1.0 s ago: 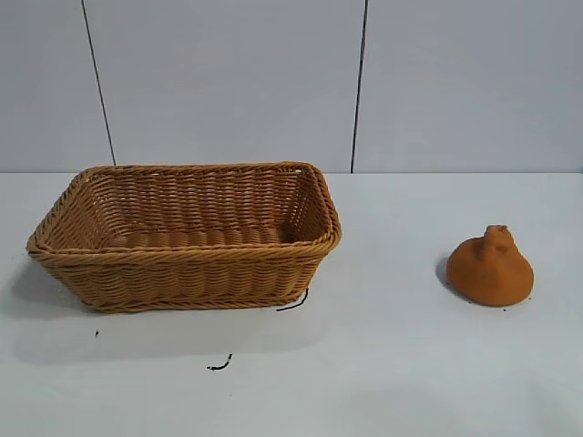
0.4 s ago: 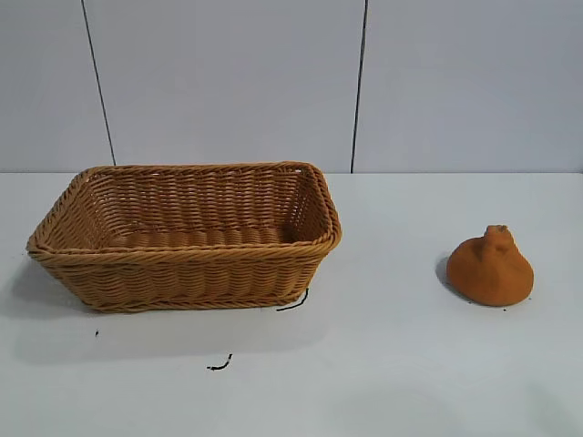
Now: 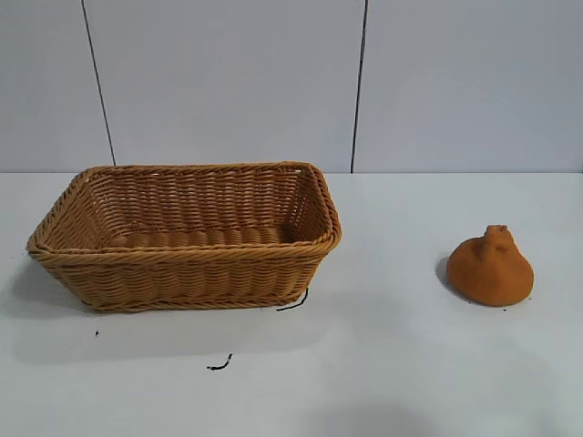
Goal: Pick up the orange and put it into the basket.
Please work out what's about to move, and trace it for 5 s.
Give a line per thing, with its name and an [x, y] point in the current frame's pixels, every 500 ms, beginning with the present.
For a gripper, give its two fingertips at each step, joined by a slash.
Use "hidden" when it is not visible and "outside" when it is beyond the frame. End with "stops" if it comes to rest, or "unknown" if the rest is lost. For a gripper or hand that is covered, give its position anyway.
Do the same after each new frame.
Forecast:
orange with knobby top: [490, 269] [490, 269] [490, 269] [489, 269] [501, 245] [495, 118] [367, 79] [243, 178] [222, 218] [224, 234] [224, 237]
black robot gripper: outside outside [503, 208]/[581, 207] [477, 257]/[553, 264] [495, 248]/[532, 241] [494, 121]/[520, 107] [367, 84]/[391, 69] [243, 182]/[265, 167] [224, 169]/[269, 158] [229, 120]/[303, 115] [355, 97]/[433, 91]

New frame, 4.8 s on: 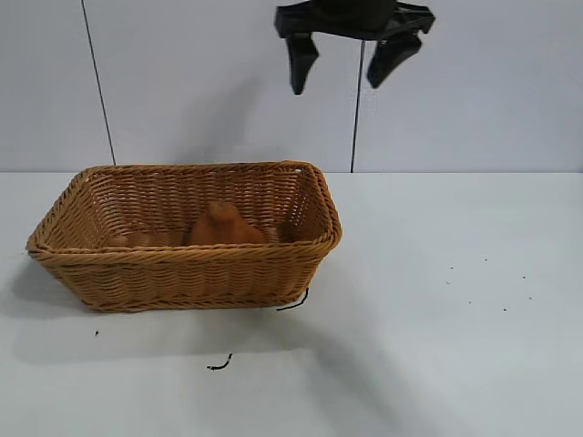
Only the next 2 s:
black robot gripper: [298, 94]/[374, 87] [441, 101]/[522, 97] [497, 148]/[572, 146] outside outside

